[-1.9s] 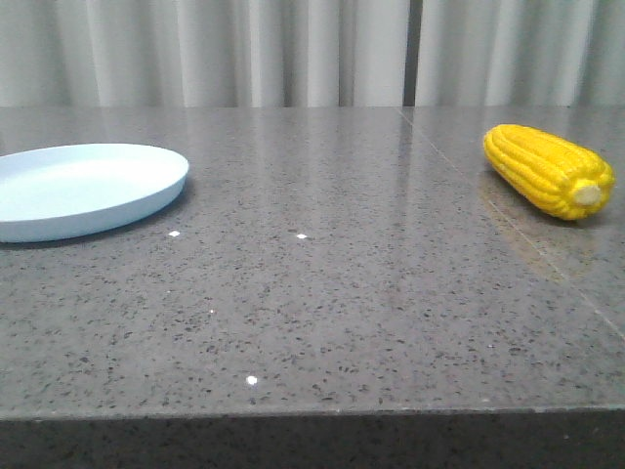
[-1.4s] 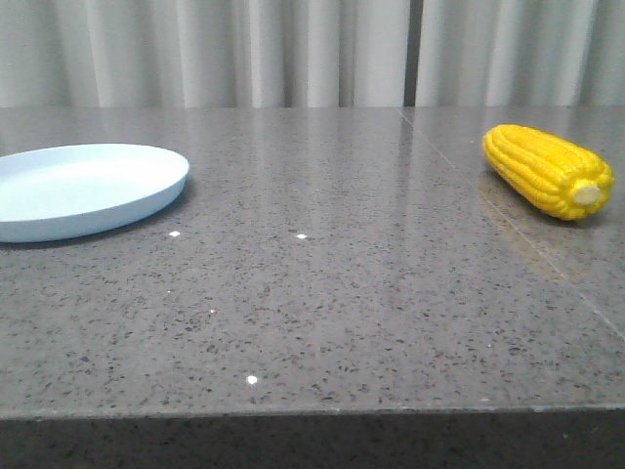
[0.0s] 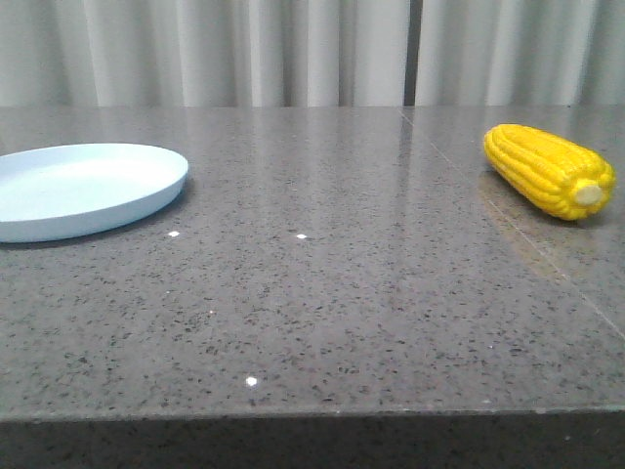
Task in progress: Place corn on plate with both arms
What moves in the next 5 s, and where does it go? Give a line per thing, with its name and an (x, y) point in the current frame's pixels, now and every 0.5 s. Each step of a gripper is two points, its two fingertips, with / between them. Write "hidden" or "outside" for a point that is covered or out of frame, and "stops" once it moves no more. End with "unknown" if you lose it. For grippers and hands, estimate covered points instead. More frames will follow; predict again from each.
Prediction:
light blue plate: (62, 192) (62, 192) (62, 192) (62, 192) (76, 192) (175, 182) (269, 179) (276, 199) stops
robot's left gripper: outside outside outside outside outside (53, 147)/(55, 147) (162, 167)/(163, 166) (131, 144)/(172, 130) outside outside outside

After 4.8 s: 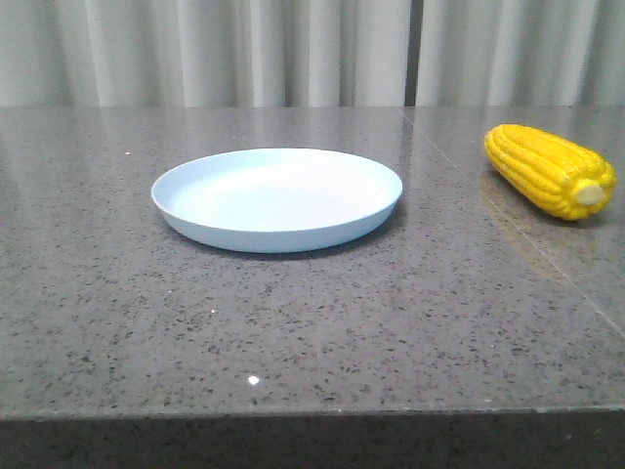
yellow corn cob: (549, 171) (549, 171) (549, 171) (549, 170) (528, 155) (416, 98) (292, 129) (301, 180) stops
robot's right gripper: outside outside outside (521, 129)/(595, 141) (525, 157)/(573, 165) (428, 35)/(479, 51) (262, 117)/(317, 132) (272, 179)/(327, 190) (279, 60)/(358, 80) outside outside

